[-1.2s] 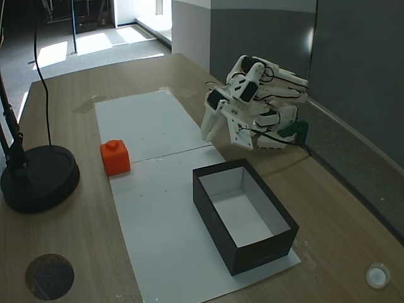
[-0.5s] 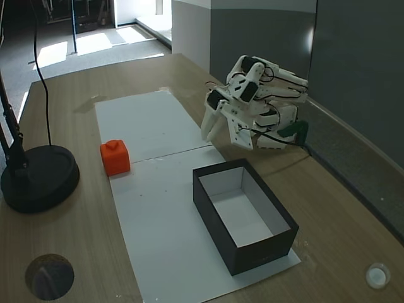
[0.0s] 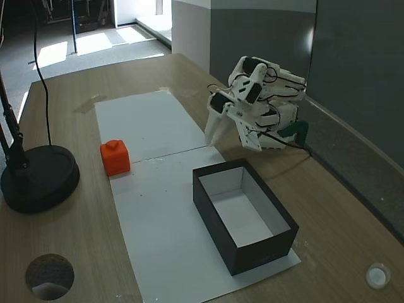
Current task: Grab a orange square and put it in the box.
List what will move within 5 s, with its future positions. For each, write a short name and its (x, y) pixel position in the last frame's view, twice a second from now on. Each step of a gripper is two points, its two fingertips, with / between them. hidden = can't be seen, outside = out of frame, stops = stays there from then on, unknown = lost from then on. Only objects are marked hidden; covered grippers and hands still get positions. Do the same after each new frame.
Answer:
orange block: (115, 158) (115, 158) (115, 158) (116, 158) (117, 157) (124, 122) (143, 17) (231, 76) (240, 112) (248, 147) (250, 161)
white robot gripper: (207, 144)/(210, 146) (169, 95)/(184, 116) (128, 112)/(157, 121) (119, 130)/(146, 136) (110, 148)/(135, 151) (112, 121)/(136, 125) (137, 3)/(160, 20) (237, 73)/(241, 78) (246, 111)/(247, 110) (255, 150)/(254, 143) (257, 165)/(256, 157)

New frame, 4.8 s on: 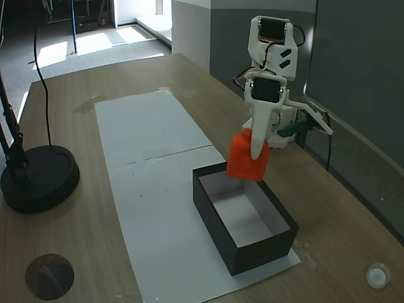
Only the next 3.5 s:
orange block: (247, 156) (249, 176) (244, 219) (265, 234) stops
white robot gripper: (254, 159)/(254, 151) (259, 171)/(258, 162) (249, 161)/(249, 152) (209, 104)/(212, 106) (210, 55)/(210, 59) (202, 71)/(203, 75) (191, 103)/(193, 106) (182, 129)/(186, 132)

